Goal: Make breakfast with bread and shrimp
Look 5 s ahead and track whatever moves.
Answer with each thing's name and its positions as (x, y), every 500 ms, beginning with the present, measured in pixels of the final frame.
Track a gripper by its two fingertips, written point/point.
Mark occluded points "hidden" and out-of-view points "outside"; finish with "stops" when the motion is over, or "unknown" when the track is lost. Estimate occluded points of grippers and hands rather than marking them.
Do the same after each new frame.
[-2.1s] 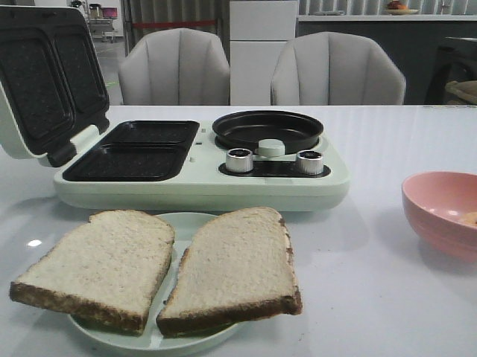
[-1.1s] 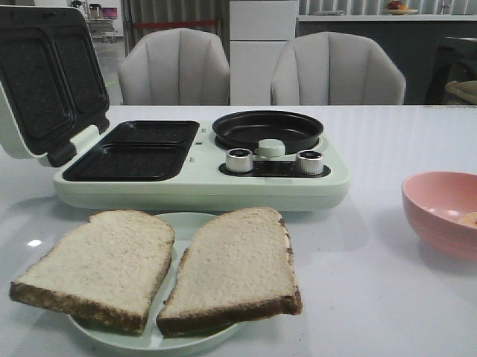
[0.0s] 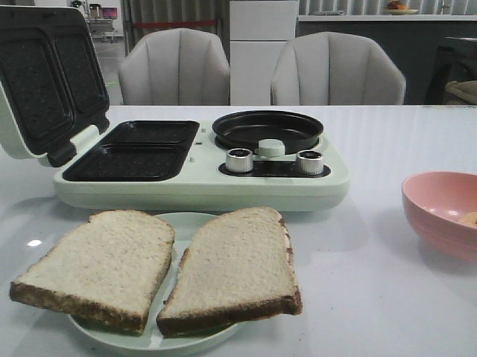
bread slice: (98, 269) (98, 269) (98, 269) (98, 269) (98, 269) (98, 269) (98, 269) (98, 269) (98, 269) (100, 259) (115, 181)
robot's left gripper: outside outside outside outside outside outside outside outside (50, 241)/(40, 307) (53, 258)/(49, 286) (23, 136)/(26, 158)

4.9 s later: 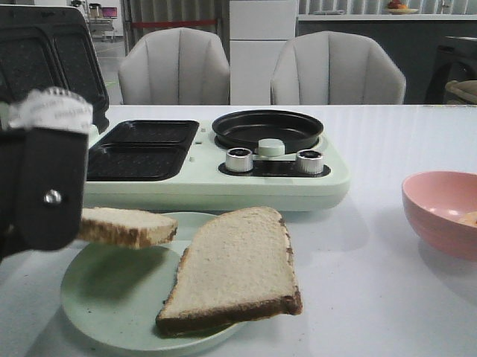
bread slice: (106, 226) (137, 67) (151, 56) (158, 103) (154, 108) (152, 123) stops
robot's left gripper: (40, 193)/(40, 214) outside/(43, 5) outside (129, 75)/(134, 85) (127, 80)/(133, 93) (107, 64)/(122, 97) (98, 63)/(125, 95) (67, 30)/(118, 46) outside outside outside
robot's right gripper: outside outside outside outside outside outside outside outside outside outside (420, 159)/(466, 183)

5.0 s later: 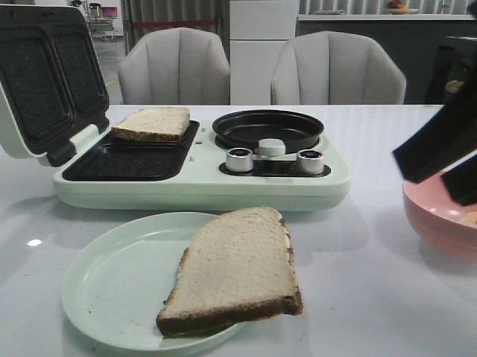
bread slice: (233, 272) (233, 272) (233, 272) (229, 272) (221, 162) (164, 86) (138, 93) (130, 121) (123, 148) stops
robot's right gripper: (416, 161)/(463, 185) (302, 236)/(362, 260) (259, 248)/(307, 268) (260, 251)/(282, 261) (256, 141)/(277, 154) (202, 40)/(220, 57) (140, 94)/(156, 107) (136, 75)/(176, 102) (230, 30)/(281, 36) (401, 45)/(463, 46) outside

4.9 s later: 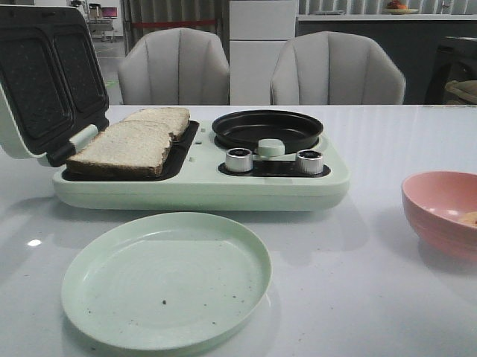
mint green sandwich maker lid: (48, 83) (48, 83) (48, 83) (48, 83) (48, 83) (51, 81) (118, 119) (131, 126) stops
robot's left gripper: outside outside outside outside outside outside (46, 4)/outside (86, 16)/(93, 12) outside outside outside

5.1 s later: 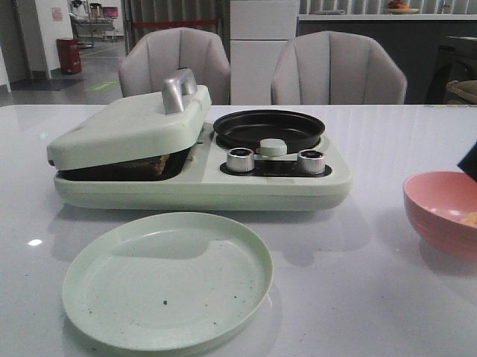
pink bowl: (452, 214) (452, 214) (452, 214) (448, 212) (413, 163) (340, 51) (302, 26) (286, 40) (286, 52) (289, 55) (292, 53)
shrimp: (471, 220) (471, 220) (471, 220) (468, 218) (429, 174) (346, 74) (303, 59) (286, 79) (287, 92) (291, 95) (291, 100)
shrimp: hidden hidden hidden hidden (406, 181) (315, 86) (287, 66) (281, 109) (281, 138) stops
robot's right gripper: outside outside outside outside outside outside outside outside (307, 9)/outside outside (306, 5)/outside

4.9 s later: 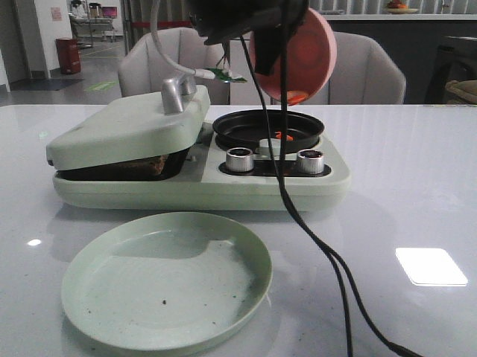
pink bowl: (292, 57) (291, 40) (289, 24) (410, 46) (452, 139) (447, 214) stops
shrimp: (295, 97) (270, 114) (246, 130) (241, 132) stops
robot's right gripper: (305, 9)/outside outside outside outside outside outside outside outside outside stops

